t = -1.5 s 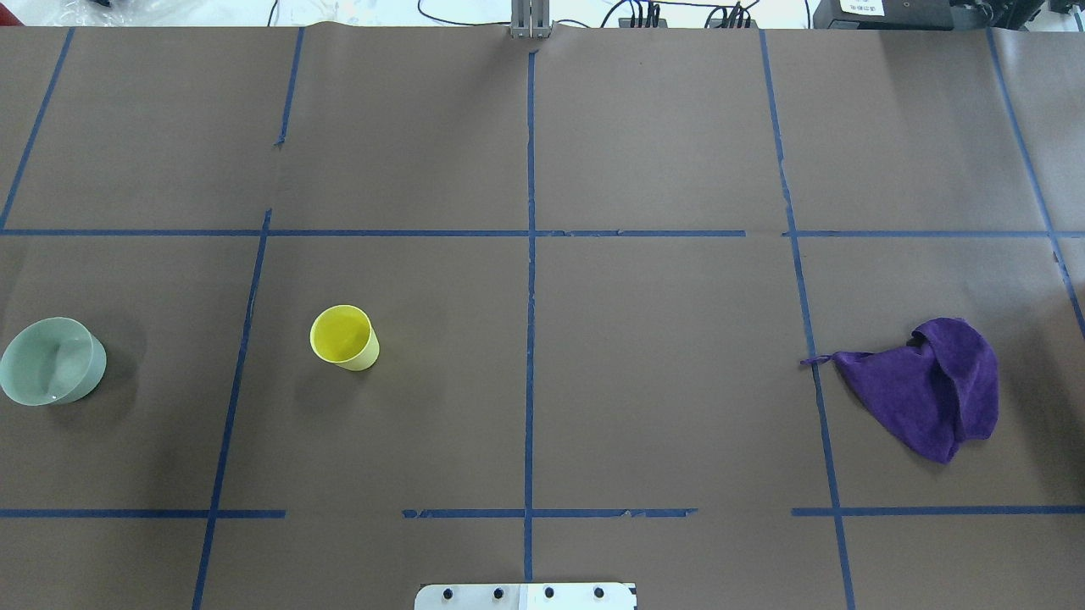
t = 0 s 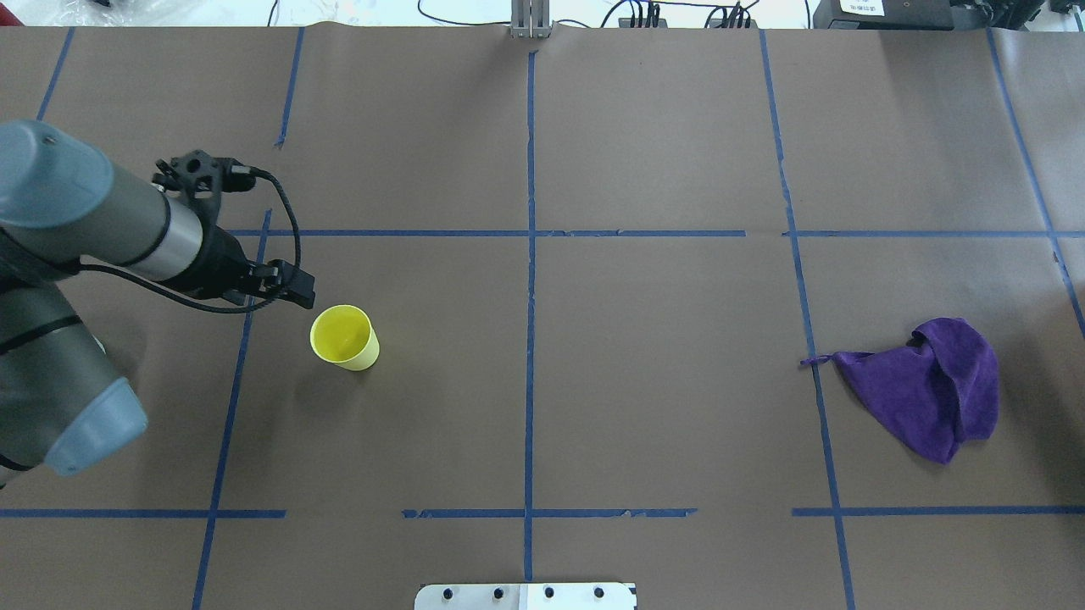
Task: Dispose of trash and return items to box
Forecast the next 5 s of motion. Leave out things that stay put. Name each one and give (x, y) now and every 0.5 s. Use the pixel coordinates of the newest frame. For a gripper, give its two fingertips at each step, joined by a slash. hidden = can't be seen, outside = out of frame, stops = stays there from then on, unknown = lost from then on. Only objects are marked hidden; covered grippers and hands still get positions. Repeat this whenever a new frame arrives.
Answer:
robot's left gripper: (261, 299)/(320, 303) (283, 316)/(344, 320) (305, 327)/(356, 331) (324, 332)/(327, 332) (207, 221)/(210, 221) outside outside outside outside outside outside
robot's right gripper: outside outside outside outside (1083, 238)/outside (1040, 252)/outside (1019, 264)/(1066, 249) (1017, 267)/(1064, 253) (1015, 269)/(1062, 254) (965, 284)/(1012, 274) (922, 338)/(977, 336)

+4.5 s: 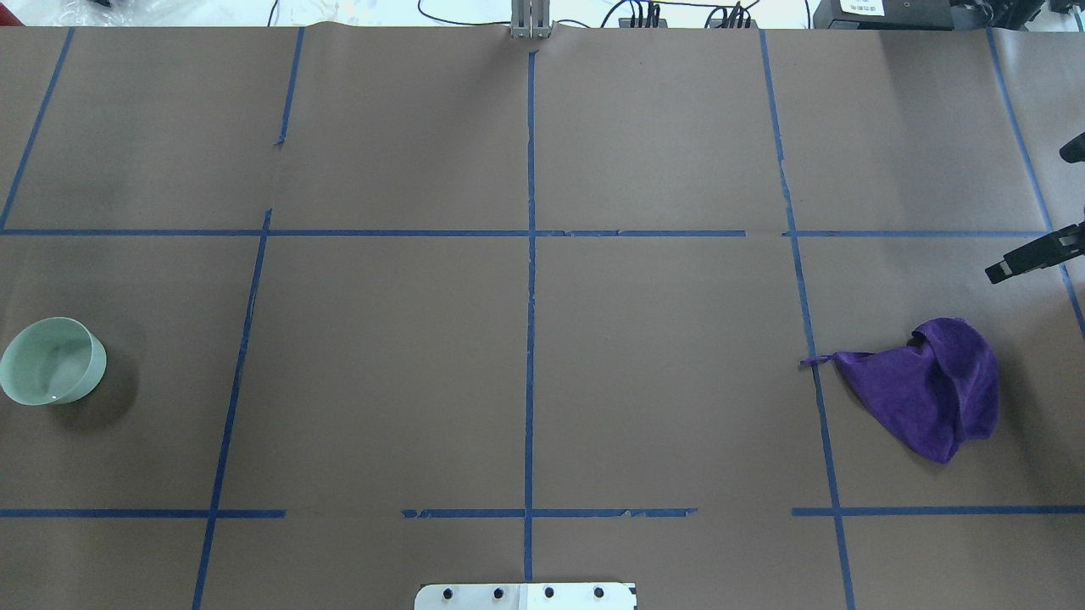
purple cloth: (929, 386) (929, 386) (929, 386) (928, 386) (965, 347) (1023, 286) hidden hidden hidden hidden hidden
robot's left gripper: outside outside outside outside outside/(19, 235) outside/(23, 265) outside/(24, 278) outside/(46, 303) (16, 327)/(69, 343) (29, 347)/(77, 363) (52, 359)/(61, 362)
robot's right gripper: (971, 283)/(1018, 272) (920, 332)/(975, 330) (951, 382)/(1009, 377) (955, 386)/(992, 385) (972, 359)/(976, 360) outside outside outside outside outside outside

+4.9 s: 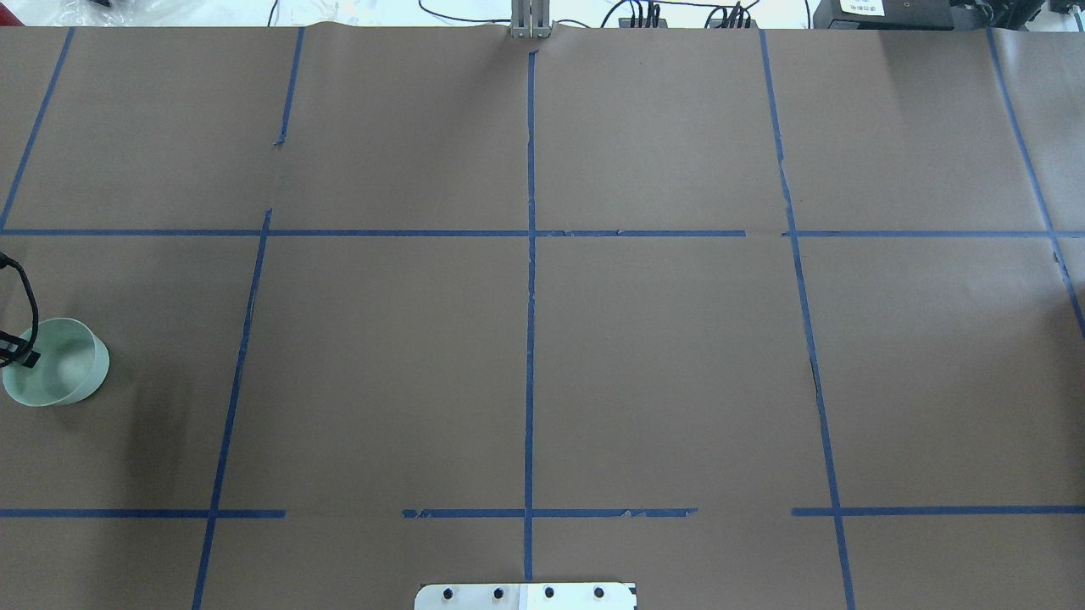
pale green bowl: (56, 361) (57, 356) (3, 302) hidden hidden hidden hidden hidden hidden hidden hidden
robot's left gripper: (46, 358)/(65, 364) (54, 351)/(56, 351) outside outside outside outside outside outside outside outside outside
robot's right gripper: outside outside (1061, 254)/outside (1032, 270)/outside (1025, 272)/outside (1024, 272)/(1083, 281) (1024, 273)/(1083, 281) (1024, 271)/(1083, 280) (1042, 245)/outside (1051, 244)/outside outside

